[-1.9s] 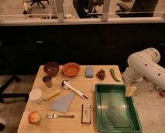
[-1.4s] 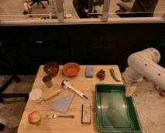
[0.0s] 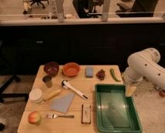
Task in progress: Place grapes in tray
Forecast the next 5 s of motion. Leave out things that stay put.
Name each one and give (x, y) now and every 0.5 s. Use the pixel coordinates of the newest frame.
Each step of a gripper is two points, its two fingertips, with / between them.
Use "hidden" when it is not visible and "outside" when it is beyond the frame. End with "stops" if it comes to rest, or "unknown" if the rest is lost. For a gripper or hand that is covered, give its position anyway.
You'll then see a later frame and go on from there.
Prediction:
robot's right gripper: (127, 95)/(122, 77) (127, 95)/(122, 77) (127, 95)/(122, 77) (127, 95)/(122, 77) (127, 95)/(122, 77) (127, 95)/(122, 77) (127, 95)/(123, 76) (124, 92)/(120, 74) (123, 91)/(119, 74) (119, 88)/(116, 72) (116, 87)/(114, 71)

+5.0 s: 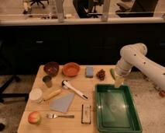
robot's right gripper: (116, 87)/(114, 71) (113, 85)/(111, 70) (113, 85)/(111, 70) (112, 82)/(111, 67) (111, 80)/(110, 67) (109, 80)/(109, 67) (106, 79)/(107, 67) (104, 79)/(104, 67) stops

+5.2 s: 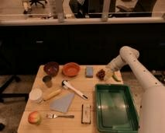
robot's right gripper: (105, 79)/(106, 68) (105, 78)/(106, 67) (104, 78)/(105, 67) (104, 78)/(105, 68) (103, 79)/(105, 68) (102, 79)/(104, 68) (103, 78)/(104, 70) (103, 75)/(103, 72) (103, 74)/(103, 73) stops

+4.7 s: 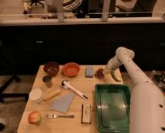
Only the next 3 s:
dark red grape bunch: (100, 73) (100, 74) (99, 73) (98, 72) (99, 71) (100, 71) (102, 71)
robot's right gripper: (104, 73)/(104, 72) (103, 72)/(103, 71) (102, 70)/(102, 70) (102, 68)/(102, 68) (102, 67)/(102, 67) (104, 67)/(104, 66) (106, 68)/(106, 67)

